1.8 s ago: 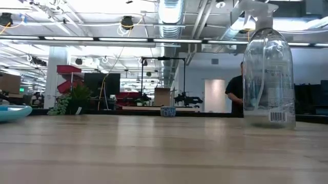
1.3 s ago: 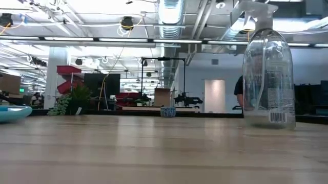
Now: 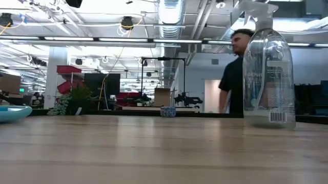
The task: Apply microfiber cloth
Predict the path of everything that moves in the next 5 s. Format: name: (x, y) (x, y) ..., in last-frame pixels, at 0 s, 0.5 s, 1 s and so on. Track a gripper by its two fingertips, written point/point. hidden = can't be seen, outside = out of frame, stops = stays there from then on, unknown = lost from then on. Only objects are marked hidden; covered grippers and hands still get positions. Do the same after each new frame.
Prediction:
pink microfiber cloth: hidden hidden (207, 1) (193, 52) (174, 121) stops

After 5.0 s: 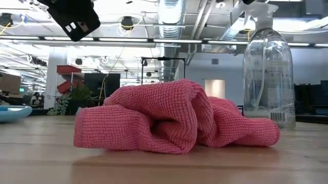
black smartphone: hidden hidden hidden (131, 6) (156, 18) (182, 29) (188, 31) (179, 31) (165, 43) (125, 9) (155, 70)
left gripper: outside outside outside outside outside (174, 9)/(166, 24) (181, 19)/(172, 30) (187, 38)/(176, 41) (169, 61)/(162, 59) (133, 1)/(128, 6) (165, 80)/(158, 81)
right gripper: outside outside outside outside outside (187, 6)/(194, 5) outside outside (200, 18)/(208, 23) (219, 59)/(248, 57) (215, 61)/(218, 65)

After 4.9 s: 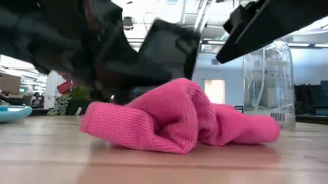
pink microfiber cloth: (177, 120) (147, 115) (122, 114) (126, 118) (131, 117) (135, 115) (135, 116) (133, 116) stops
black smartphone: (158, 67) (140, 76) (120, 59) (128, 78) (131, 81) (132, 82) (132, 79) stops
clear spray bottle: (268, 71) (268, 71) (268, 71) (268, 71) (257, 66) (242, 59) (227, 59) (229, 60) (214, 59) (211, 59) (226, 53)
left gripper: (171, 77)/(163, 78) (145, 85)/(140, 85) (127, 64)/(122, 65) (135, 89)/(130, 88) (138, 94)/(133, 93) (140, 95)/(135, 94) (141, 91)/(136, 91) (138, 91)/(133, 90) stops
right gripper: (217, 58)/(221, 62) (209, 69)/(208, 74) outside (257, 4)/(270, 5) outside outside outside (237, 9)/(248, 12) (224, 6)/(234, 8) (212, 5)/(223, 5) outside

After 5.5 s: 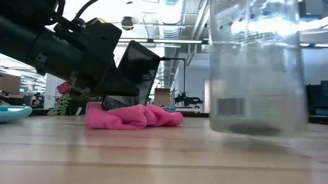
black smartphone: (131, 78) (131, 78) (129, 78) (129, 78) (129, 78) (129, 78) (131, 76) (131, 75) (131, 75) (132, 74) (134, 62)
clear spray bottle: (255, 43) (220, 52) (216, 54) (216, 54) (216, 54) (216, 54) (213, 54) (218, 53) (226, 51) (228, 50) (223, 50)
left gripper: (139, 93)/(134, 91) (138, 93)/(133, 91) (136, 93)/(131, 91) (136, 93)/(131, 91) (136, 93)/(131, 91) (136, 93)/(131, 91) (138, 91)/(133, 90) (138, 91)/(133, 90) (138, 91)/(133, 90) (139, 89)/(134, 88) (143, 75)/(138, 74)

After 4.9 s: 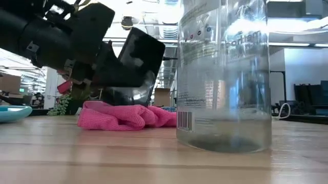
black smartphone: (133, 69) (135, 33) (136, 29) (138, 17) (149, 3) (155, 8) (153, 12) (132, 71) (130, 79) stops
clear spray bottle: (223, 50) (223, 50) (223, 50) (227, 50) (227, 50) (229, 49) (221, 52) (234, 57) (249, 58) (262, 64) (260, 64)
left gripper: (142, 83)/(137, 82) (146, 42)/(140, 43) (147, 35)/(141, 37) (149, 19)/(143, 22) (158, 0)/(152, 3) (166, 4)/(159, 8) (163, 14)/(156, 17) (135, 83)/(130, 83) (135, 96)/(130, 95) stops
right gripper: outside outside outside outside outside outside outside (200, 10)/(213, 8) (216, 13)/(229, 11) (227, 21)/(239, 16) (231, 14)/(243, 9)

